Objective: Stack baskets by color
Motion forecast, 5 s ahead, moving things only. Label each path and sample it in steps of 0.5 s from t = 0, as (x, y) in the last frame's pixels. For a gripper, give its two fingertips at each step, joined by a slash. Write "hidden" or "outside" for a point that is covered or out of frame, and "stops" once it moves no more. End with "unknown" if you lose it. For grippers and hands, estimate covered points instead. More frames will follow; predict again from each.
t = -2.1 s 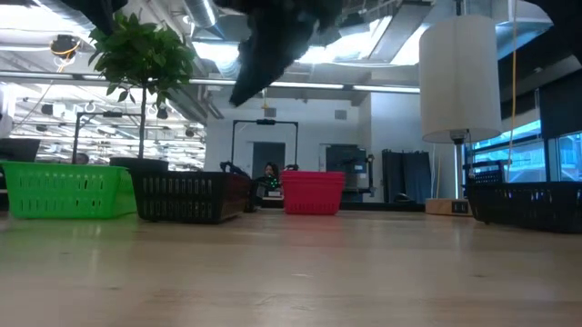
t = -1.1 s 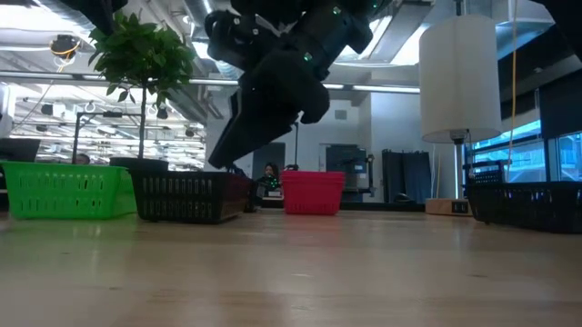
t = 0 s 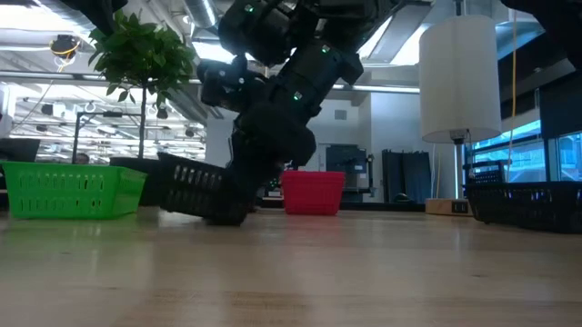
black plastic basket: (206, 188) (215, 150) (224, 113) (236, 130) (238, 153) (236, 155) (234, 159) (233, 179) (233, 180) (233, 183) (233, 193)
robot's left gripper: (111, 31)/(111, 31) (111, 31)/(111, 31) (113, 32)/(113, 32) (119, 33)/(119, 33) stops
robot's right gripper: (212, 205)/(212, 204) (217, 128)/(217, 128) (227, 119)/(227, 119) (237, 134)/(237, 134) (240, 159)/(240, 159) (240, 161)/(240, 161) (235, 159)/(236, 159) (228, 150)/(230, 150) (219, 134)/(219, 134) (232, 167)/(232, 167) (243, 113)/(243, 113)

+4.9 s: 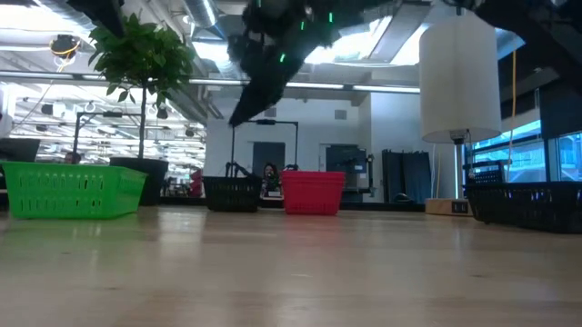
black plastic basket: (533, 206) (533, 206) (533, 206) (533, 206) (533, 206) (533, 206) (533, 206) (436, 179) (358, 183) (279, 187) (231, 193)
robot's right gripper: (232, 122)/(232, 122) (322, 88)/(322, 88) (415, 77)/(415, 77) (527, 91)/(528, 91) (505, 137)/(512, 136) (496, 185)/(506, 182) (490, 208)/(495, 207) (413, 169)/(413, 169) (316, 121)/(316, 121) (267, 181)/(266, 181) (266, 192)/(263, 191)

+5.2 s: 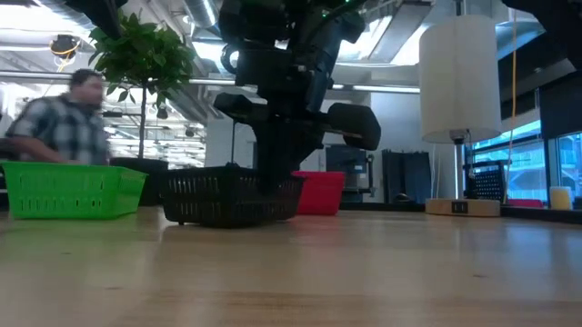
black plastic basket: (231, 196) (202, 148) (216, 164) (206, 190) (204, 196) stops
robot's left gripper: (118, 36)/(118, 36) (118, 36)/(118, 36) (118, 36)/(118, 36) (118, 36)/(118, 36) (118, 36)/(118, 36) (107, 40)/(107, 40) (128, 66)/(128, 66) (143, 88)/(143, 88) (159, 92)/(159, 92) (163, 91)/(163, 91) (166, 121)/(177, 115)
robot's right gripper: (264, 192)/(260, 190) (240, 146)/(236, 145) (244, 158)/(242, 157) (243, 166)/(236, 163) (241, 133)/(232, 128) (289, 50)/(290, 59) (344, 2)/(346, 8) (381, 24)/(384, 31) (377, 16)/(380, 26) stops

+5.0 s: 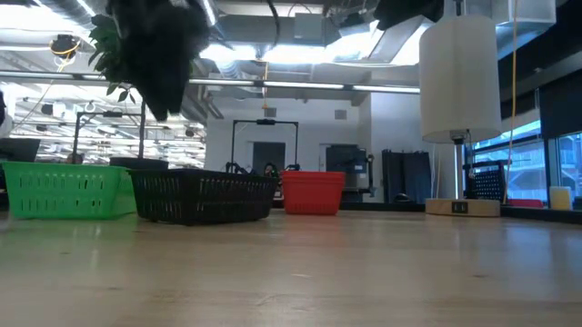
black plastic basket: (204, 196) (204, 196) (204, 196) (204, 196) (220, 154) (234, 124) (234, 144) (235, 163) (237, 171) (238, 180) (237, 182)
robot's left gripper: (166, 121)/(177, 115) (187, 162)/(199, 159) (186, 191)/(197, 192) (190, 203)/(199, 204) (202, 186)/(202, 186) (228, 127)/(228, 127) (227, 144)/(227, 144) (224, 163)/(225, 163) stops

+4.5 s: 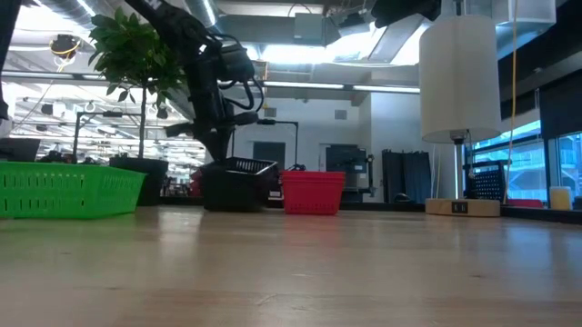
robot's left gripper: (222, 163)/(223, 162) (221, 163)/(226, 163) (219, 146)/(224, 145) (244, 136)/(246, 136) (245, 166)/(245, 166) (254, 138)/(254, 138) (226, 130)/(226, 130) (237, 181)/(237, 181) (251, 177)/(251, 177) (217, 107)/(217, 107) (77, 73)/(77, 73)
robot's right gripper: (375, 13)/(377, 23) (374, 13)/(377, 23) (375, 14)/(377, 23) (373, 16)/(376, 24) (373, 16)/(376, 24) (372, 15)/(375, 23) (372, 12)/(374, 21) (371, 12)/(374, 21) (372, 12)/(374, 21) (374, 5)/(372, 14) outside

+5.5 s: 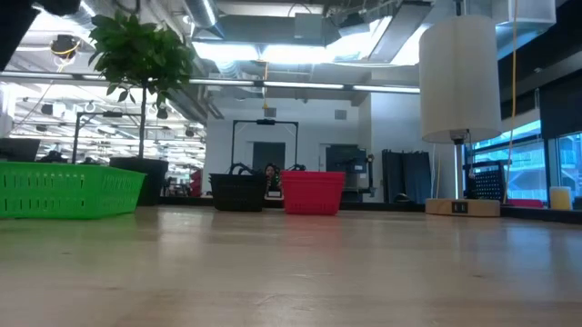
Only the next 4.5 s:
green plastic basket: (65, 190) (65, 190) (73, 189) (123, 191) (136, 192) (136, 193) (146, 193) (175, 193) (180, 193) (180, 193)
robot's left gripper: outside outside (11, 163)/(11, 163) (75, 176)/(75, 176) (89, 170)/(89, 170) (155, 158)/(155, 158) (181, 203)/(181, 203) (215, 198)/(215, 198) (228, 134)/(228, 134) (189, 52)/(189, 52)
robot's right gripper: outside outside outside outside (258, 0)/(258, 0) (259, 9)/(259, 9) (260, 12)/(260, 12) (260, 12)/(260, 12) outside outside

